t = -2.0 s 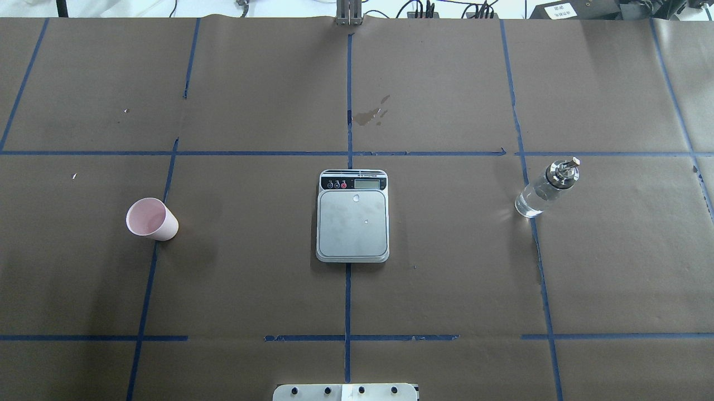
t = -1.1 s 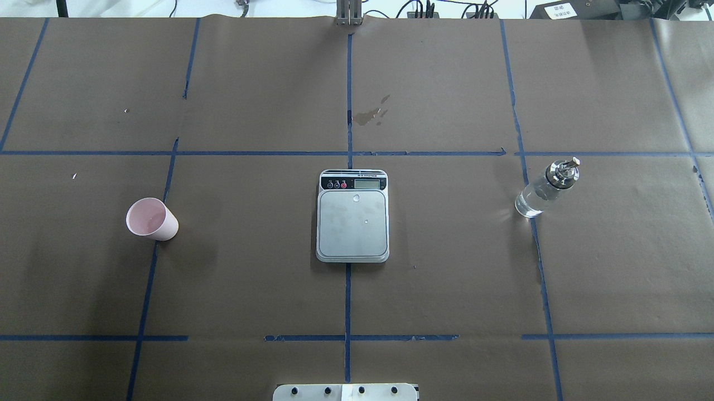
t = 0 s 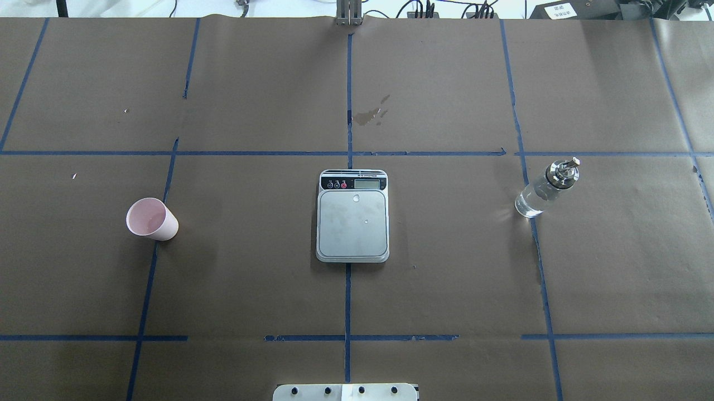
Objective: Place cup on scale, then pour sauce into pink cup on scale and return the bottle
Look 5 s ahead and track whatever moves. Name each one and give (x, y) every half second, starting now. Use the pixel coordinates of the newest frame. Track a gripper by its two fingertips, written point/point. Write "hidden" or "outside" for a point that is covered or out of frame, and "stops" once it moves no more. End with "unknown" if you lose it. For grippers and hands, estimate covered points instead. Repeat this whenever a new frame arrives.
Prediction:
pink plastic cup: (153, 219) (153, 219) (153, 219) (153, 219) (153, 220) (154, 221) (176, 206) (267, 189) (342, 205) (356, 211) (354, 212)
robot's left gripper: outside (21, 114)/(53, 135) (73, 185)/(108, 194) (108, 215)/(138, 217) (121, 217)/(141, 218) (134, 218)/(135, 219) (155, 203)/(156, 203) (260, 181)/(261, 181) (330, 200)/(332, 200) (337, 207)/(338, 207) (335, 208)/(336, 208)

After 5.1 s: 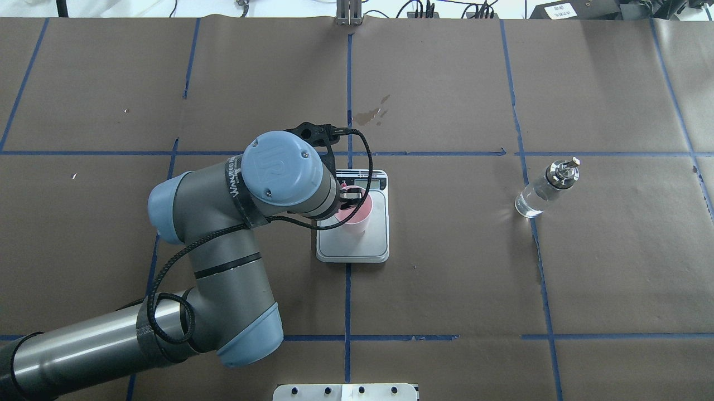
robot's left gripper: (335, 208)/(336, 208) (330, 209)/(338, 208) (299, 194)/(333, 192) (189, 118)/(241, 125) (75, 77)/(130, 84) outside outside outside stops
robot's right gripper: outside outside outside (707, 134)/outside (653, 175)/(697, 178) (575, 223)/(624, 228) (528, 252)/(575, 253) (525, 236)/(568, 237) (529, 221)/(569, 221) (524, 212)/(565, 210) (523, 207)/(564, 203)

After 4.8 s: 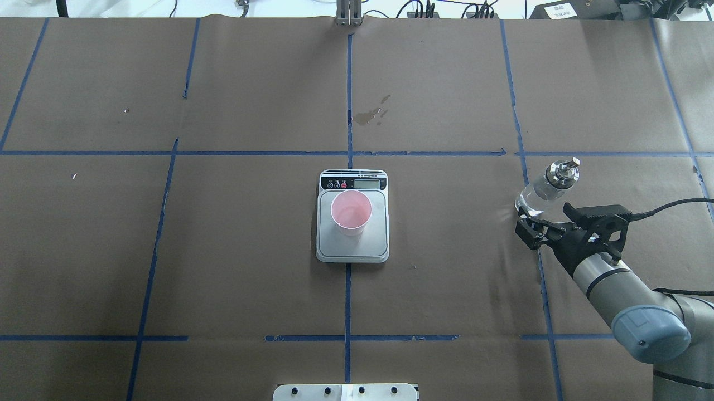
clear glass bottle with metal spout: (546, 189) (546, 189) (546, 189) (546, 189) (547, 188) (544, 178) (540, 167) (544, 159) (521, 155) (469, 158) (438, 169)
robot's right gripper: (521, 209)/(562, 206) (526, 203)/(568, 199) (526, 196)/(569, 192) (520, 188)/(562, 184) (529, 182)/(562, 180) (524, 175)/(554, 171) (517, 160)/(549, 153) (522, 156)/(555, 146) (505, 157)/(536, 141) (455, 159)/(480, 139) (419, 177)/(436, 156)

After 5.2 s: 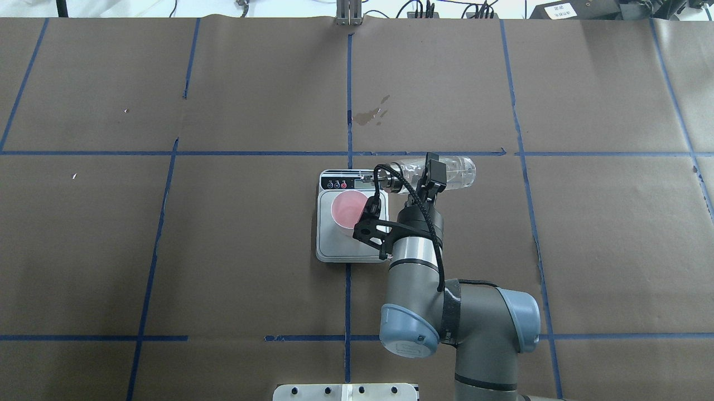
clear glass bottle with metal spout: (431, 174) (435, 162) (440, 150) (441, 149) (441, 149) (438, 156) (436, 163) (431, 171) (441, 182) (486, 197) (513, 204)
robot's right gripper: (419, 177)/(432, 155) (427, 162)/(429, 140) (437, 153)/(434, 133) (438, 152)/(434, 132) (438, 152)/(435, 132) (439, 152)/(435, 132) (433, 158)/(438, 137) (418, 171)/(442, 152) (410, 186)/(443, 174) (461, 194)/(493, 190) (498, 202)/(528, 200)

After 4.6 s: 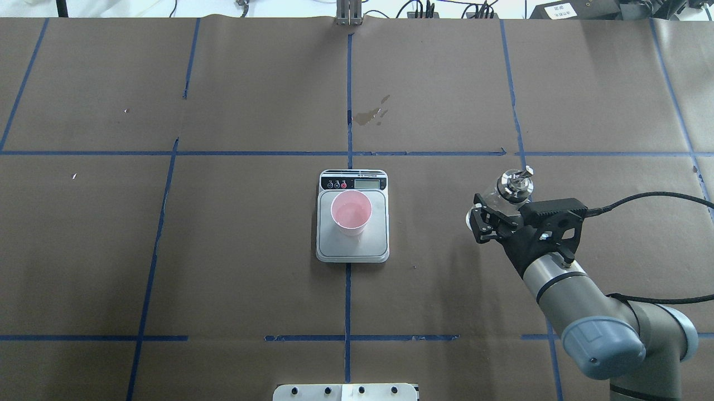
clear glass bottle with metal spout: (499, 202) (519, 205) (533, 207) stops
robot's right gripper: (476, 197)/(507, 193) (502, 202)/(532, 200) (515, 200)/(546, 198) (517, 200)/(548, 198) (518, 201)/(548, 199) (518, 201)/(548, 199) (513, 204)/(556, 201) (515, 203)/(559, 201) (515, 207)/(559, 204) (517, 228)/(560, 223) (543, 253)/(586, 246)

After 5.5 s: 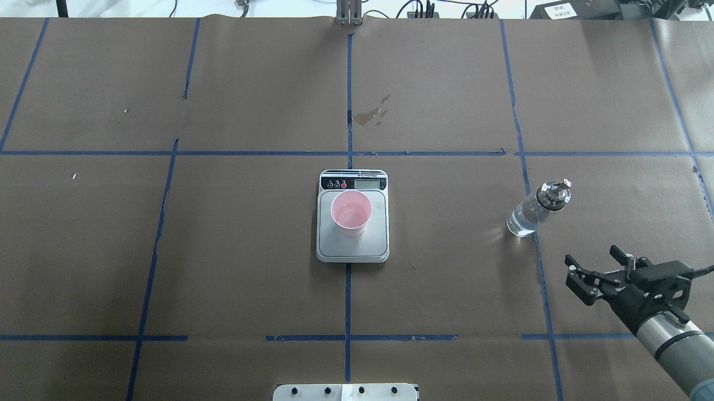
robot's right gripper: (568, 255)/(610, 247) (603, 224)/(645, 214) (681, 188)/outside outside outside outside outside outside outside outside outside

